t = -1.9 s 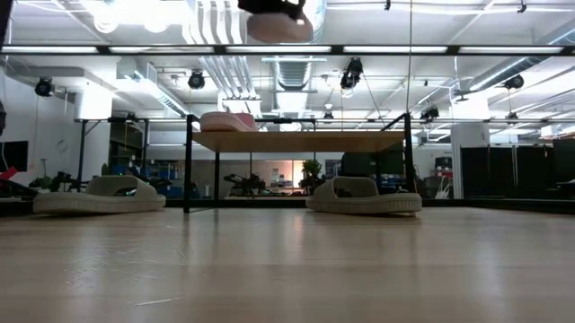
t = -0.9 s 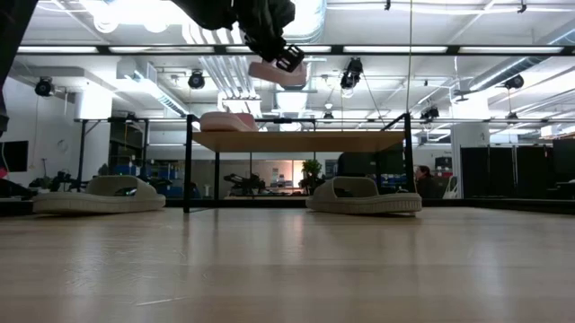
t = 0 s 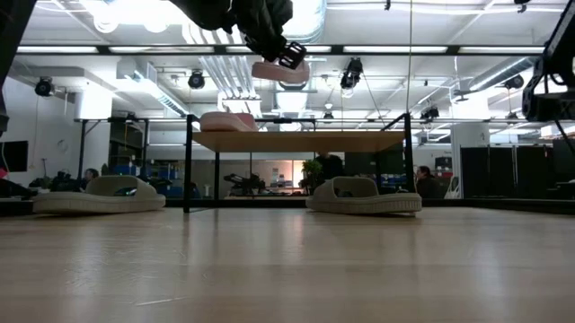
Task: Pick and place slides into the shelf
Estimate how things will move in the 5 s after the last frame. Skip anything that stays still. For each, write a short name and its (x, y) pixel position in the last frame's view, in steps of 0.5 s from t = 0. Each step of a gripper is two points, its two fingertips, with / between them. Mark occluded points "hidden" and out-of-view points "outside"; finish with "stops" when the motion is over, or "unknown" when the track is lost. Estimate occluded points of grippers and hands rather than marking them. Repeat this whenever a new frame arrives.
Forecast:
pink slide sandal: (281, 71) (282, 73) (282, 75) (282, 76) (282, 77) (281, 79) (283, 83) (282, 100) (279, 110) (276, 119) (277, 118)
robot's left gripper: (274, 59)/(274, 59) (274, 62)/(274, 62) (274, 63)/(274, 63) (275, 63)/(275, 63) (276, 65)/(276, 65) (276, 65)/(276, 65) (275, 76)/(275, 76) (268, 94)/(268, 94) (264, 111)/(264, 111) (262, 110)/(266, 112) (266, 103)/(281, 109)

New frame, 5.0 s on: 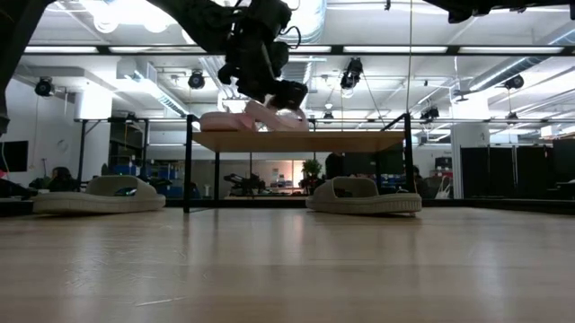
robot's left gripper: (266, 103)/(281, 109) (268, 105)/(284, 112) (273, 113)/(287, 120) (283, 106)/(284, 120) (293, 104)/(291, 118) (288, 112)/(288, 119) (284, 115)/(284, 116) (278, 115)/(278, 115) (281, 111)/(281, 120) (286, 106)/(288, 117) (291, 73)/(296, 80)
robot's right gripper: outside outside outside (418, 5)/(418, 5) (419, 9)/(419, 9) (419, 9)/(419, 9) (419, 9)/(419, 9) stops

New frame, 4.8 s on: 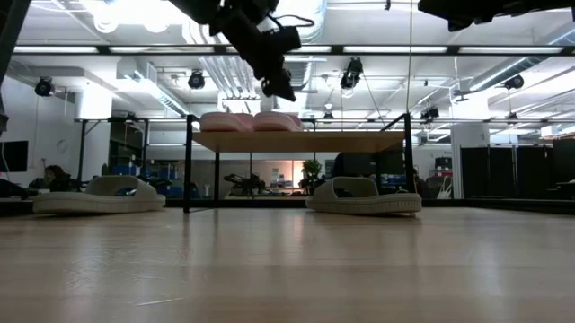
beige slide sandal: (100, 196) (100, 196) (100, 196) (100, 196) (100, 196) (100, 196) (100, 196) (99, 196) (96, 196) (93, 196) (79, 183)
robot's left gripper: (291, 93)/(295, 102) (283, 57)/(288, 61) (265, 64)/(267, 66) (195, 88)/(195, 95) (152, 112)/(147, 119) (139, 135)/(135, 140) (129, 155)/(123, 164) (127, 171)/(117, 186) (126, 183)/(117, 197) (115, 190)/(114, 191) (98, 178)/(98, 178)
robot's right gripper: (418, 6)/(418, 6) (418, 7)/(418, 7) (415, 13)/(415, 13) (414, 15)/(414, 15) (414, 17)/(414, 17) (414, 19)/(414, 19) (413, 23)/(413, 23) stops

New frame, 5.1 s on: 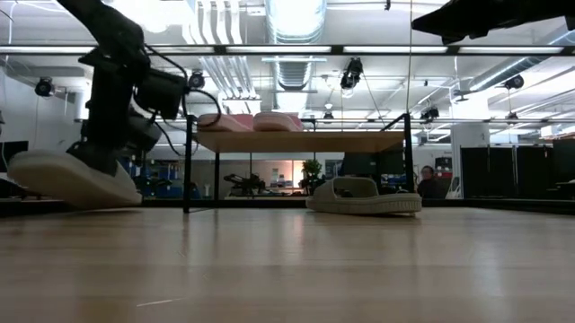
beige slide sandal: (75, 179) (89, 159) (90, 136) (103, 95) (149, 43) (205, 51) (236, 49) (255, 46) (273, 44) (280, 38) (283, 32)
robot's left gripper: (99, 175)/(99, 175) (116, 160)/(116, 160) (129, 145)/(129, 145) (146, 118)/(146, 118) (201, 52)/(201, 52) (248, 47)/(248, 47) (275, 44)/(275, 44) (287, 19)/(287, 19) (307, 26)/(307, 26) (307, 20)/(307, 20) outside
robot's right gripper: (412, 25)/(412, 25) (412, 23)/(412, 23) (412, 22)/(412, 22) (425, 7)/(413, 12) outside outside outside outside outside/(341, 1) (352, 6)/(350, 6) outside

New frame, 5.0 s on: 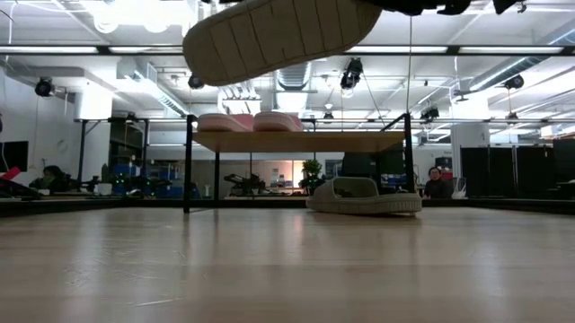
beige slide sandal: (283, 32) (314, 23) (358, 38) (358, 58) (359, 87) (361, 103) (361, 105) (361, 110) (362, 114) stops
robot's left gripper: outside (227, 1)/outside (216, 24)/(226, 25) (199, 35)/(211, 40) (197, 40)/(208, 46) (196, 43)/(207, 49) stops
robot's right gripper: outside outside (364, 11)/(365, 10) (354, 35)/(355, 34) (358, 73)/(359, 72) (364, 93)/(364, 92) (360, 100)/(362, 95) (358, 116)/(360, 108) (356, 116)/(360, 103) (364, 128)/(365, 114) (365, 109)/(367, 100)

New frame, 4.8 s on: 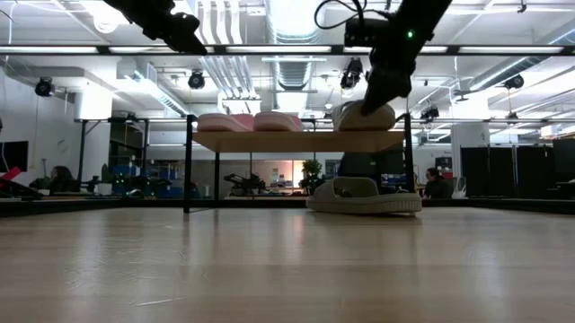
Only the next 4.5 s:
robot's right gripper: (363, 112)/(366, 101) (360, 93)/(362, 87) (367, 92)/(363, 79) (374, 107)/(371, 93) (375, 116)/(372, 102) (375, 117)/(374, 112) (372, 96)/(372, 95) (380, 97)/(380, 96) (377, 110)/(377, 110) (379, 112)/(379, 110)

